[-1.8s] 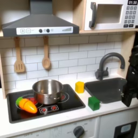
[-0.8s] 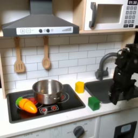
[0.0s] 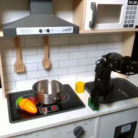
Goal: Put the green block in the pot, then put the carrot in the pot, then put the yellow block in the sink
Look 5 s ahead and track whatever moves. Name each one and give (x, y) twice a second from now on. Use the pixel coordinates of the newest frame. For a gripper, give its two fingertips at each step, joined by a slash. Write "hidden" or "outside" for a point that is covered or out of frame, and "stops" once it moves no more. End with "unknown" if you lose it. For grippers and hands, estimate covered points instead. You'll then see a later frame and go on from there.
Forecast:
green block: (94, 103) (94, 103) (94, 103) (93, 104) (93, 104) (93, 104) (95, 106) (95, 105) (86, 99) (77, 92) (66, 84)
gripper: (96, 104)/(106, 100) (90, 105)/(100, 101) (90, 108)/(99, 104) (90, 111)/(100, 107) (84, 108)/(94, 105) (85, 109)/(95, 105) (92, 110)/(97, 108) (94, 110)/(100, 107) (88, 96)/(93, 93) (78, 93)/(83, 90) (64, 88)/(70, 85)

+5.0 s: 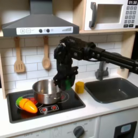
green block: (66, 84) (55, 83) (55, 81) (53, 82) (52, 85) (50, 90) (50, 94) stops
gripper: (64, 88)/(70, 85) (53, 87)/(58, 84) (51, 85)/(57, 82) (52, 84)/(57, 82) (49, 88)/(54, 86) (48, 94)/(53, 91) (46, 97)/(51, 94) (46, 100)/(55, 95) (49, 94)/(58, 90) (53, 83)/(63, 79) (55, 84)/(65, 79)

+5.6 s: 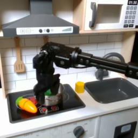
green block: (50, 94) (50, 94) (50, 94) (50, 94) (50, 94) (50, 94) (50, 93) (50, 92) (49, 93) (47, 95) (45, 96)
steel pot: (49, 93) (49, 93) (49, 93) (49, 93) (49, 93) (49, 93) (50, 92) (50, 91) (49, 91) (48, 90) (47, 90)
gripper: (43, 99)/(53, 91) (34, 99)/(45, 91) (28, 102)/(38, 94) (26, 102)/(36, 95) (24, 104)/(34, 97) (25, 105)/(34, 98) (24, 107)/(34, 101) (24, 109)/(33, 102) (24, 113)/(34, 106) (26, 112)/(34, 106) (29, 111)/(35, 106)

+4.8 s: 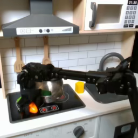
orange toy carrot: (28, 105) (30, 102) (33, 97) (38, 90) (44, 83) (47, 78) (48, 75) (47, 78) (46, 80) (47, 81) (49, 83)
gripper: (28, 111)/(35, 106) (30, 110)/(36, 105) (31, 103)/(38, 98) (34, 95)/(41, 90) (42, 87)/(48, 82) (47, 81)/(53, 77) (47, 81)/(53, 77) (46, 84)/(53, 80) (45, 84)/(52, 81) (47, 86)/(53, 83) (48, 87)/(54, 84)

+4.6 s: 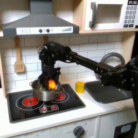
orange toy carrot: (48, 82) (48, 83) (48, 86) (47, 89) stops
gripper: (47, 86)/(53, 83) (48, 87)/(54, 84) (48, 85)/(57, 80) (53, 78)/(62, 73) (55, 83)/(65, 77) (65, 87)/(76, 81) (70, 85)/(80, 80) (70, 85)/(80, 80) (70, 84)/(80, 80) (67, 84)/(77, 80) (69, 86)/(78, 82)

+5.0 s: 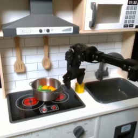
gripper: (69, 86)/(78, 82) (73, 85)/(82, 81) (74, 84)/(83, 81) (75, 82)/(84, 79) (75, 83)/(84, 80) (76, 84)/(85, 81) (76, 85)/(85, 82) (75, 85)/(84, 82) (75, 85)/(84, 82) (75, 86)/(84, 83) (75, 88)/(84, 85)

